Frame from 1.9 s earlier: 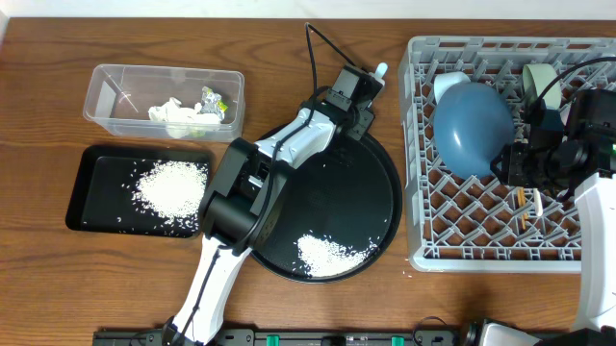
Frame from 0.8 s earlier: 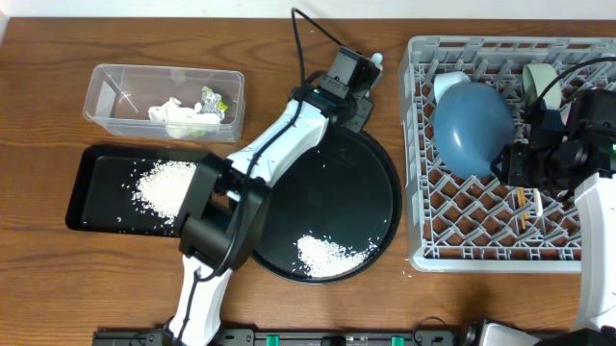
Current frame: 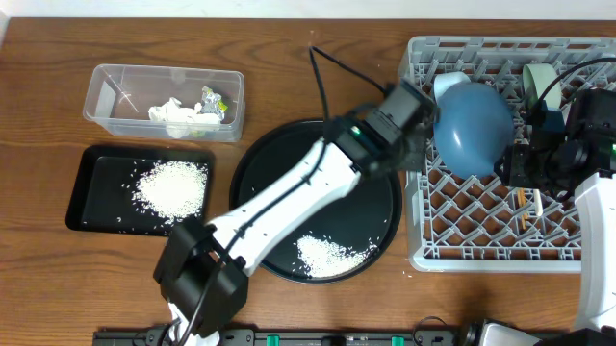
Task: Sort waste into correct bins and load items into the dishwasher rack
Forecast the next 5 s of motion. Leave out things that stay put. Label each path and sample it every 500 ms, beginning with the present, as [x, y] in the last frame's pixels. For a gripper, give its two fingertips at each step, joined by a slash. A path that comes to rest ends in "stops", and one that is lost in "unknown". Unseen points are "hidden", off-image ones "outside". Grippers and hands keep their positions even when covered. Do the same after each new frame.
robot's left gripper: [413, 149]/[417, 150] [439, 178]/[443, 178] [435, 184]/[439, 185] [442, 194]/[448, 195] [438, 194]/[452, 196] [362, 163]/[382, 165] [235, 147]/[258, 145] [181, 144]/[207, 136] [266, 182]/[291, 186] [323, 242]/[347, 259] [332, 259]/[362, 282]
robot's right gripper: [497, 167]/[518, 169] [497, 167]/[518, 169] [497, 167]/[518, 170] [497, 168]/[518, 170] [496, 168]/[518, 171] [491, 169]/[523, 173] [477, 166]/[518, 172] [442, 168]/[479, 166] [466, 167]/[514, 168] [470, 170]/[519, 172] [470, 170]/[519, 172]

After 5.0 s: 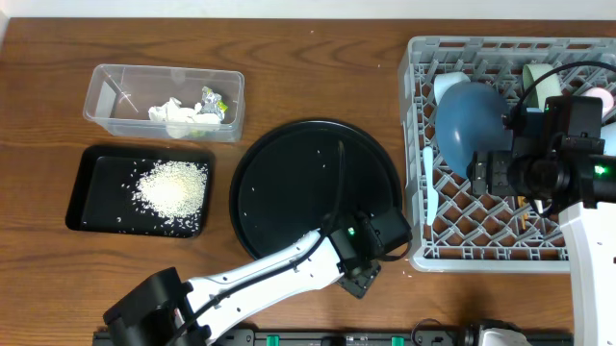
round black tray with rice: [316, 200] [316, 200] [316, 200] [316, 200] [314, 200] [307, 201] [303, 201] stops
robot's left gripper: [332, 259]/[362, 282] [323, 272]/[352, 294] [295, 249]/[328, 260] [268, 228]/[302, 231] [243, 218]/[276, 217] [234, 197]/[266, 195] [223, 198]/[255, 194] [214, 203]/[249, 199] [211, 210]/[246, 206] stops
robot's right gripper: [470, 170]/[519, 172] [470, 169]/[519, 171] [470, 170]/[519, 171] [469, 171]/[519, 173] [469, 172]/[519, 174] [470, 172]/[519, 174] [460, 167]/[505, 168] [400, 170]/[436, 155] [363, 185]/[397, 170] [361, 178]/[392, 167] [366, 183]/[389, 174]

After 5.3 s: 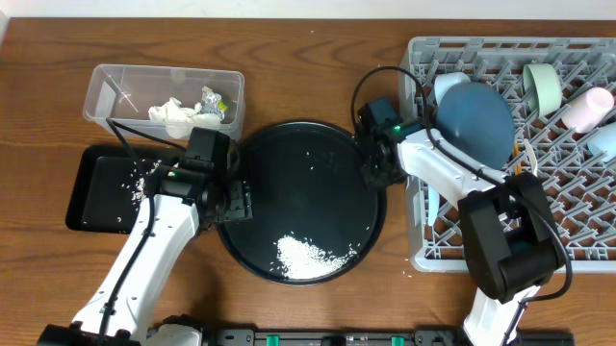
round black tray with rice: [301, 202] [295, 211] [295, 210] [296, 207] [309, 200] [320, 193] [316, 191] [309, 189] [304, 192] stops
robot's left gripper: [211, 210]/[246, 206] [211, 210]/[246, 206] [211, 210]/[246, 206] [210, 213]/[246, 209] [211, 220]/[246, 214] [212, 222]/[247, 215] [213, 218]/[248, 211] [213, 218]/[248, 211] [213, 218]/[248, 211] [213, 217]/[248, 209] [207, 171]/[249, 166]
robot's right gripper: [369, 182]/[380, 178] [371, 180]/[371, 180] [370, 173]/[370, 173] [374, 169]/[374, 169] [383, 164]/[383, 164] [398, 161]/[398, 161] [394, 160]/[394, 160] [384, 156]/[384, 156] [379, 162]/[380, 162] [374, 157]/[388, 154] [422, 113]/[456, 113]

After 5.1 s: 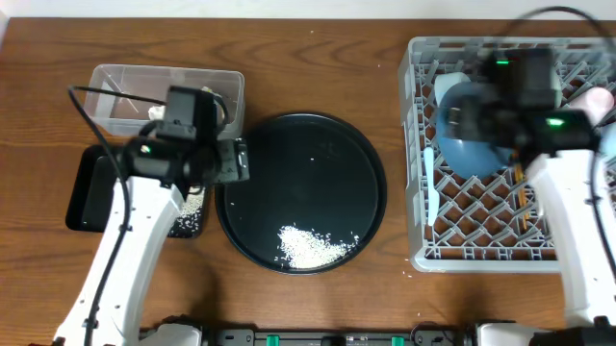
robot's left gripper: [201, 166]/[244, 161] [169, 197]/[217, 189] [145, 224]/[201, 214] [144, 226]/[200, 215] [144, 226]/[200, 216] [144, 226]/[200, 216] [144, 226]/[200, 216] [144, 226]/[200, 216] [144, 226]/[200, 216] [146, 227]/[201, 219] [152, 193]/[205, 188]
robot's right gripper: [450, 116]/[489, 120] [488, 151]/[541, 163] [487, 207]/[548, 215] [477, 237]/[535, 245] [487, 206]/[549, 211] [487, 186]/[550, 189] [468, 195]/[523, 198] stops

